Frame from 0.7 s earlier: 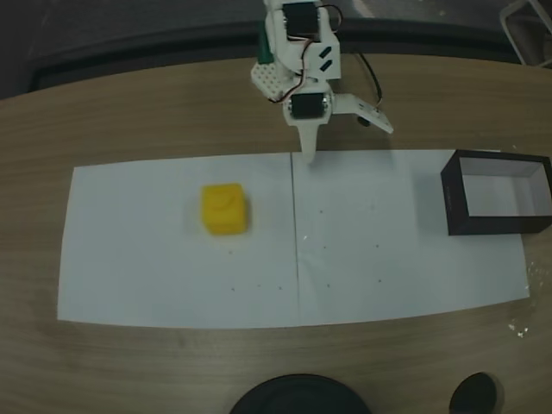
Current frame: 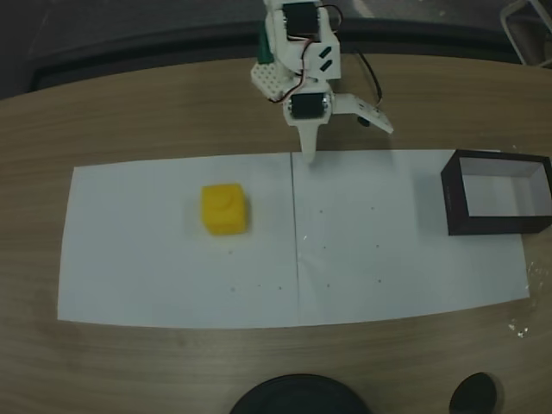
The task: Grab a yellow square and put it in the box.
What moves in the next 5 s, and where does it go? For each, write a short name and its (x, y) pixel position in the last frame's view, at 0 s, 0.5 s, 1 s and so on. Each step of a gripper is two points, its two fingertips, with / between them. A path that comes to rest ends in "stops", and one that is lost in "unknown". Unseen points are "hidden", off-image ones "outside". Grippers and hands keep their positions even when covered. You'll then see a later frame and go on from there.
yellow cube: (224, 209) (224, 209) (224, 209) (234, 208) (284, 207) (333, 205) (410, 171) (505, 127) (524, 140) (525, 145) (522, 172)
white robot gripper: (309, 163)/(308, 155) (265, 163)/(275, 150) (222, 164)/(241, 144) (201, 168)/(225, 143) (267, 187)/(275, 162) (334, 206)/(325, 180) (427, 187)/(399, 164) (527, 139)/(490, 125) (543, 150)/(511, 140) (544, 155)/(513, 146) (545, 160)/(512, 152)

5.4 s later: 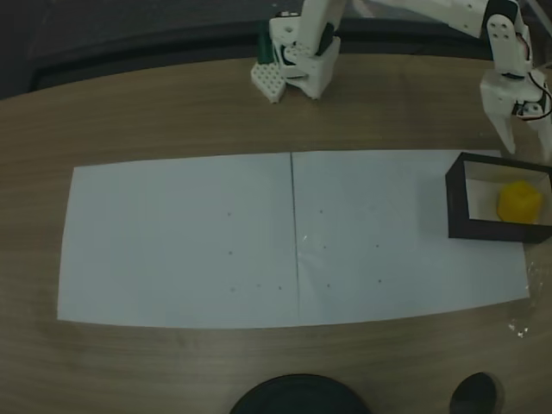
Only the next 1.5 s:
white robot gripper: (547, 160)/(512, 153) (482, 108)/(474, 107) (333, 70)/(327, 66) (281, 132)/(283, 123)

